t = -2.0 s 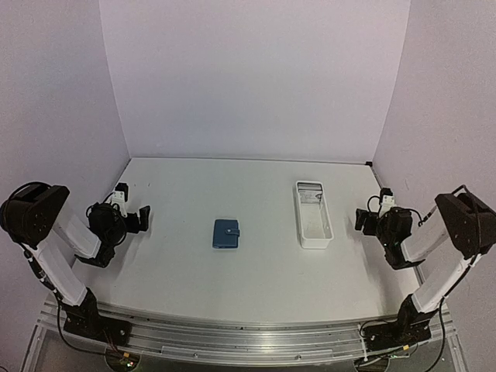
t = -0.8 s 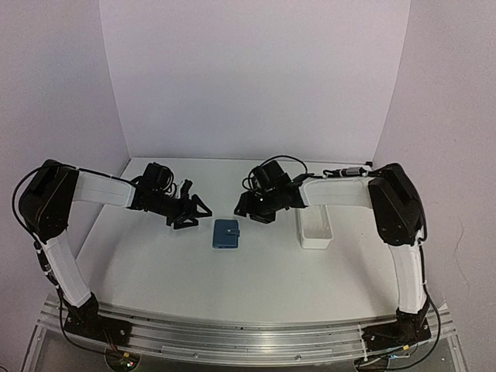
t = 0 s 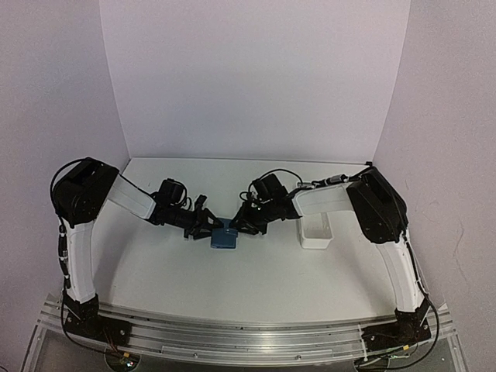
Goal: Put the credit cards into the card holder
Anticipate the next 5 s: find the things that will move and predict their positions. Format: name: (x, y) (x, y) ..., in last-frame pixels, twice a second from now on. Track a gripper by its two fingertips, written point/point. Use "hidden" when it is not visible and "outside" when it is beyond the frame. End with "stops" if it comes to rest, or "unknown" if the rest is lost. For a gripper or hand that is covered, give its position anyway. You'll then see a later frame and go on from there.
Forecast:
blue card holder: (225, 233) (224, 232) (217, 221) (216, 222) (215, 223) (216, 224) (214, 211) (215, 194) (218, 194) (221, 193) (225, 197)
robot's left gripper: (217, 234)/(223, 227) (217, 229)/(218, 228) (212, 220)/(213, 219) (212, 221)/(213, 220) (212, 221)/(212, 220) (212, 222)/(213, 221) (210, 215)/(211, 215) (213, 186)/(214, 186) (215, 189)/(216, 190) (217, 189)/(218, 189) (218, 188)/(222, 188)
robot's right gripper: (230, 226)/(236, 230) (233, 220)/(243, 225) (216, 211)/(227, 212) (216, 222)/(226, 223) (218, 222)/(219, 222) (235, 226)/(235, 226) (242, 218)/(255, 216) (226, 207)/(237, 207) (231, 201)/(239, 201) (233, 195)/(239, 196) (237, 193)/(237, 193)

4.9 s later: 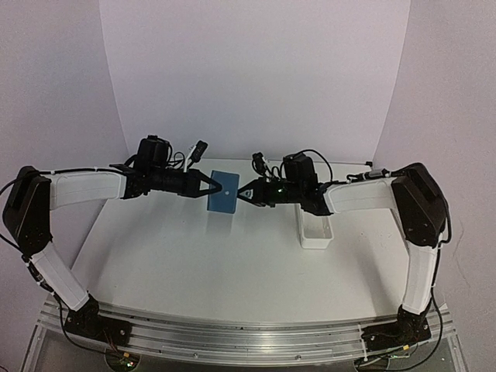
blue card holder: (223, 192) (228, 211) (217, 227) (208, 238) (212, 242) (214, 241) (215, 236) (215, 234) (215, 238) stops
robot's left gripper: (219, 189)/(220, 189) (199, 200)/(213, 196) (183, 201)/(197, 200) (173, 218)/(187, 214) (187, 239)/(196, 235) (198, 233)/(198, 233) (198, 228)/(198, 228) (200, 223)/(200, 223) (198, 231)/(199, 231) (192, 238)/(196, 238) (183, 224)/(192, 222)
robot's right gripper: (235, 194)/(235, 194) (240, 193)/(240, 193) (212, 208)/(212, 208) (236, 249)/(236, 249) (240, 245)/(240, 245) (240, 244)/(240, 244) (237, 231)/(252, 237) (203, 212)/(223, 214) (213, 229)/(222, 229) (217, 238)/(223, 239) (212, 232)/(221, 232)

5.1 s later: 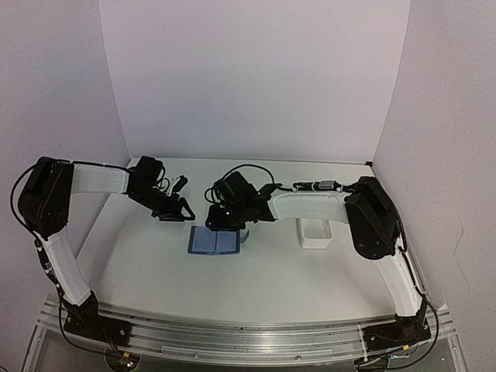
white credit card: hidden (310, 197) (310, 197) hidden hidden hidden hidden hidden hidden hidden (305, 181)
robot's left gripper: (184, 219)/(194, 218) (190, 184)/(204, 191) (202, 184)/(216, 195) (202, 185)/(217, 196) (200, 187)/(215, 198) (200, 189)/(214, 199) stops
robot's right gripper: (208, 224)/(217, 224) (271, 143)/(293, 135) (307, 191)/(310, 165) (308, 197)/(305, 171) (307, 200)/(303, 175) (307, 198)/(305, 180) (306, 191)/(305, 183) (305, 190)/(305, 189) (305, 190)/(305, 189) (305, 190)/(305, 190) (304, 180)/(304, 180)

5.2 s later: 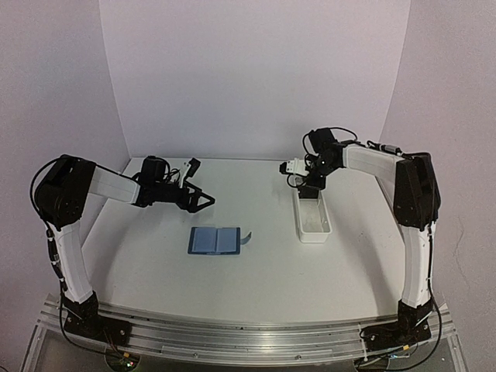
white credit card: (305, 181) (298, 153) (230, 191) (228, 221) (231, 237) (229, 238) (226, 224) (226, 230) (228, 231) (226, 229) (224, 231)
robot's left gripper: (201, 192)/(213, 201) (200, 182)/(212, 193) (177, 196)/(194, 194) (176, 240)/(192, 224) (191, 240)/(198, 231) (194, 242)/(195, 242) stops
robot's right gripper: (304, 181)/(304, 181) (299, 156)/(299, 156) (237, 177)/(237, 177) (232, 213)/(232, 213) (234, 232)/(234, 232) (233, 233)/(233, 233) (229, 219)/(229, 219) (230, 224)/(230, 224) stops

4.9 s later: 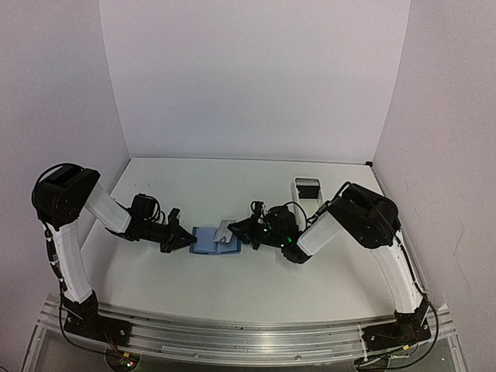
white credit card: (225, 231) (221, 233) (220, 237) (220, 239) (216, 237) (213, 236) (213, 236) (214, 236) (211, 236) (208, 235) (205, 235)
robot's right gripper: (229, 227)/(229, 227) (225, 228)/(225, 228) (223, 236)/(223, 236) (223, 237)/(223, 237) (216, 235)/(216, 235) (206, 230)/(213, 235) (199, 226)/(221, 235) (209, 228)/(230, 233) (211, 234)/(218, 236) (205, 232)/(213, 235) (198, 230)/(209, 235)

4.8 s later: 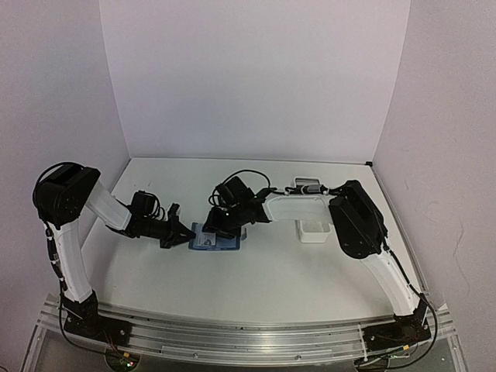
robot's left gripper: (195, 237)/(195, 237) (194, 237)/(195, 237) (195, 237)/(195, 237) (194, 236)/(197, 234) (187, 236)/(196, 229) (179, 215)/(195, 208) (186, 202)/(201, 203) (186, 204)/(201, 207) stops
robot's right gripper: (202, 231)/(213, 235) (197, 231)/(208, 237) (201, 230)/(214, 236) (206, 214)/(220, 220) (245, 160)/(266, 159) (290, 176)/(303, 152) (309, 193)/(306, 167) (307, 192)/(300, 170) (306, 195)/(300, 173) (305, 191)/(302, 175) (304, 186)/(303, 181)

